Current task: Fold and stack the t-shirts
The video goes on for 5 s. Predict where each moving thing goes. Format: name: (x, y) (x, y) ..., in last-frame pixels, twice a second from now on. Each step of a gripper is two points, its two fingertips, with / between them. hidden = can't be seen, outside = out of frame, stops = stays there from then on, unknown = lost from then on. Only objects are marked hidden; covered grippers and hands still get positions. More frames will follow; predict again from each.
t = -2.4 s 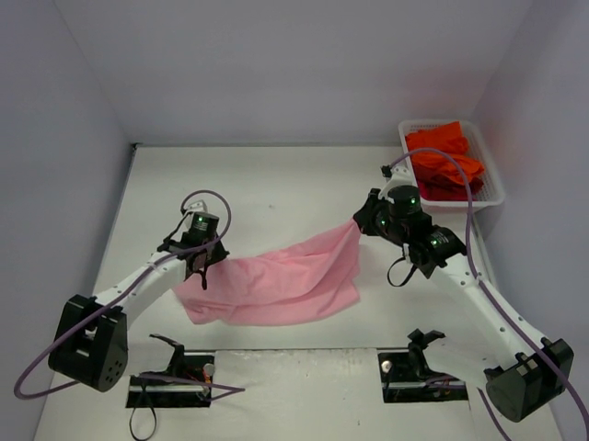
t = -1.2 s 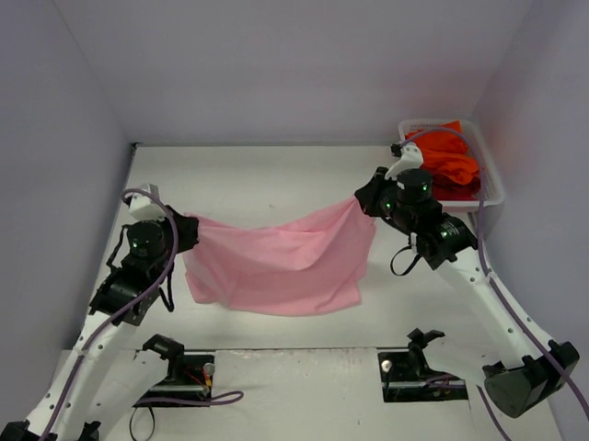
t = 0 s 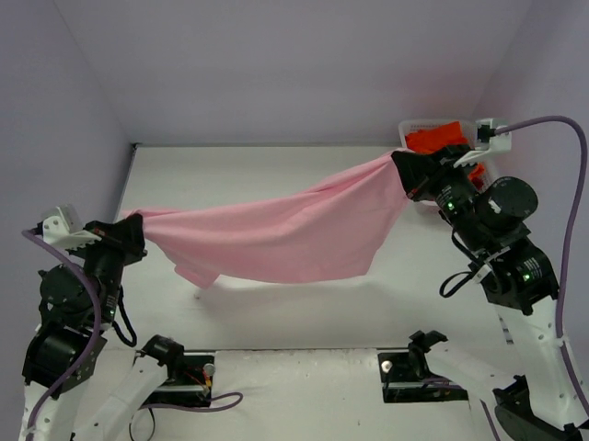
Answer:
pink t-shirt: (289, 232) (295, 248) (297, 263) (285, 273) (281, 276) (280, 275) (280, 271) (281, 265) (281, 256) (284, 246) (284, 245)
robot's left gripper: (140, 212)/(140, 212) (124, 224)/(124, 224) (167, 239)/(167, 239) (181, 239)/(181, 239) (192, 235)/(192, 235) (202, 230)/(202, 230) (209, 217)/(209, 217) (201, 200)/(201, 200) (200, 198)/(200, 198) (186, 196)/(186, 196) (190, 206)/(193, 202)
robot's right gripper: (393, 151)/(393, 151) (399, 158)/(399, 158) (374, 186)/(374, 186) (357, 216)/(357, 216) (345, 217)/(345, 217) (339, 219)/(339, 219) (339, 205)/(339, 205) (345, 196)/(345, 196) (337, 183)/(337, 183) (342, 183)/(342, 183) (327, 179)/(353, 183)

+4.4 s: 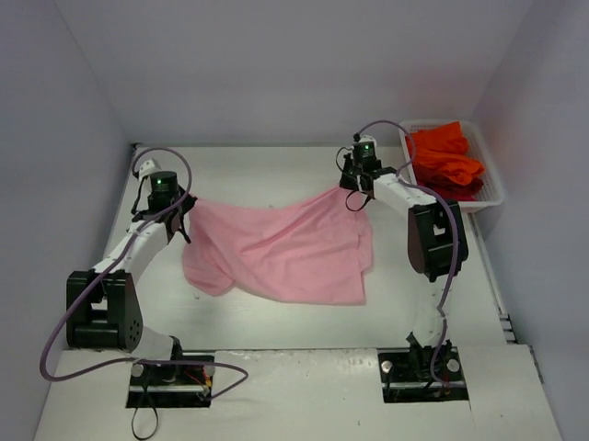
pink t-shirt: (284, 246) (284, 245) (284, 245) (284, 245) (284, 245) (283, 246) (280, 257) stops
robot's left gripper: (189, 197)/(189, 197) (190, 203)/(191, 203) (186, 210)/(197, 199) (186, 207)/(199, 193) (187, 199)/(201, 186) (189, 195)/(203, 183) (188, 195)/(202, 183) (181, 192)/(196, 179) (192, 194)/(207, 183) (202, 197)/(215, 187) (214, 209)/(229, 201)
robot's right gripper: (340, 182)/(340, 182) (329, 179)/(355, 185) (295, 187)/(323, 187) (279, 239)/(306, 238) (281, 250)/(308, 249) (275, 270)/(302, 268) (264, 287)/(291, 284) (275, 303)/(303, 300) (275, 302)/(305, 299) (270, 310)/(299, 305) (260, 298)/(290, 294)

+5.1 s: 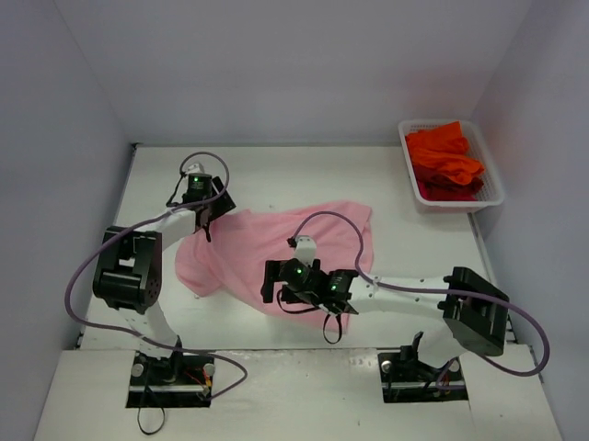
pink t-shirt: (280, 260) (283, 266) (283, 266) (283, 266) (283, 266) (284, 267) (289, 269) (294, 271) stops
robot's left gripper: (216, 212)/(231, 204) (215, 232)/(231, 224) (213, 199)/(230, 191) (207, 210)/(223, 203) (201, 219)/(217, 211) (200, 227)/(215, 220) (211, 231)/(212, 230) (228, 231)/(228, 231) (237, 233)/(237, 233) (251, 255)/(251, 255) (246, 255)/(256, 254)
robot's right gripper: (262, 292)/(292, 291) (271, 280)/(301, 282) (273, 280)/(303, 282) (275, 282)/(305, 284) (275, 283)/(305, 284) (275, 287)/(305, 288) (274, 288)/(304, 289) (274, 288)/(304, 288) (276, 284)/(306, 286) (287, 266)/(318, 270) (291, 266)/(322, 270)

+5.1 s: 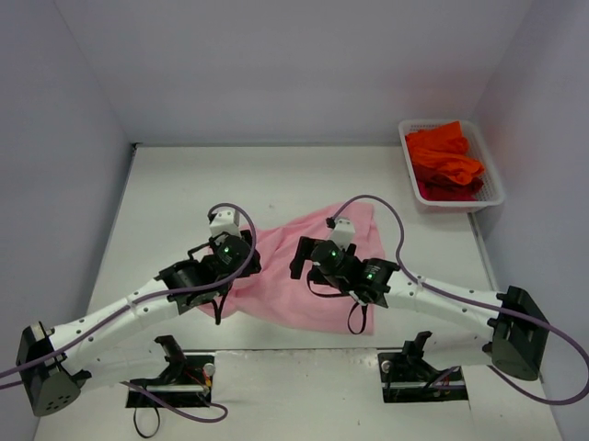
robot's left gripper: (245, 255)/(256, 254) (244, 256)/(256, 254) (218, 239)/(230, 235) (216, 245)/(227, 240) (211, 265)/(221, 259) (213, 268)/(221, 263) (216, 257)/(216, 257) (224, 225)/(224, 225) (231, 207)/(231, 207) (235, 187)/(235, 187) (231, 186)/(231, 186)
robot's right gripper: (292, 266)/(322, 270) (293, 265)/(324, 269) (297, 262)/(327, 266) (297, 263)/(328, 267) (297, 263)/(328, 268) (297, 263)/(327, 268) (297, 263)/(327, 268) (297, 264)/(327, 268) (297, 264)/(327, 268) (297, 264)/(328, 268) (305, 256)/(335, 262)

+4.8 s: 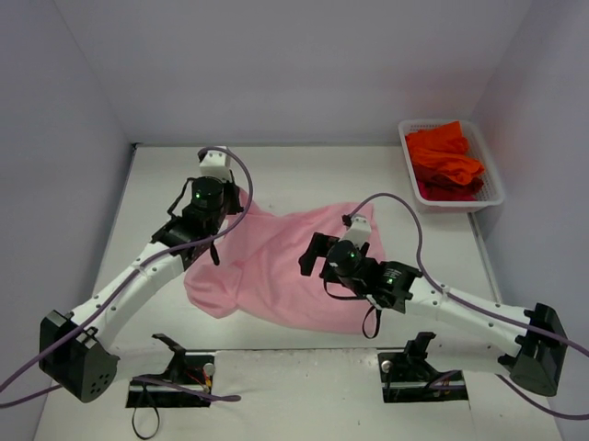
pink t-shirt: (291, 265) (288, 263) (284, 262) (283, 262) (283, 262) (283, 262) (284, 261) (288, 258) (293, 248) (295, 244) (285, 251)
robot's left gripper: (236, 187)/(236, 187) (219, 182)/(219, 182) (209, 182)/(209, 182) (210, 184)/(210, 184) (210, 186)/(210, 186) (207, 187)/(207, 187) (205, 190)/(205, 190) (196, 194)/(196, 194) (190, 191)/(190, 191) (197, 196)/(197, 196) (185, 195)/(185, 195)
robot's right gripper: (300, 261)/(331, 266) (323, 231)/(353, 241) (344, 207)/(370, 220) (341, 210)/(365, 221) (345, 207)/(367, 218) (343, 202)/(363, 212) (351, 209)/(353, 209) (360, 209)/(360, 209) (371, 177)/(371, 177) (370, 184)/(370, 184) (363, 198)/(363, 198)

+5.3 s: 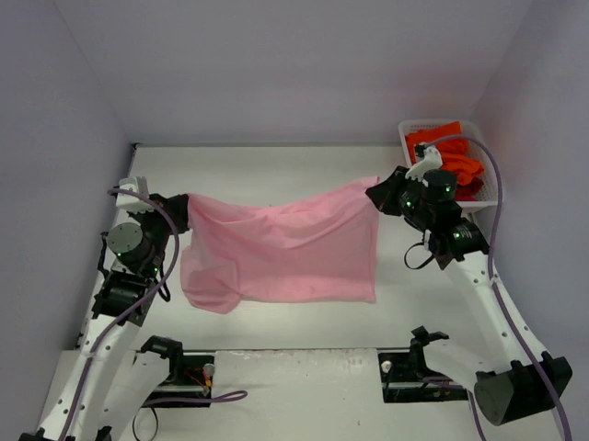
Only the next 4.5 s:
pink t-shirt: (283, 250) (275, 243) (270, 243) (277, 271) (275, 271) (272, 271) (273, 271) (273, 271) (274, 272) (278, 267)
robot's left gripper: (183, 194)/(183, 194) (174, 188)/(174, 188) (150, 198)/(150, 198) (161, 207)/(161, 207) (189, 211)/(189, 211) (203, 202)/(203, 202) (212, 196)/(212, 196) (217, 196)/(217, 196) (221, 192)/(221, 192) (221, 192)/(221, 192)
robot's right gripper: (367, 191)/(367, 191) (373, 178)/(373, 178) (395, 170)/(395, 170) (392, 187)/(392, 187) (378, 209)/(378, 209) (370, 210)/(370, 210) (362, 208)/(362, 208) (360, 202)/(360, 202) (362, 201)/(362, 201) (366, 199)/(366, 199)

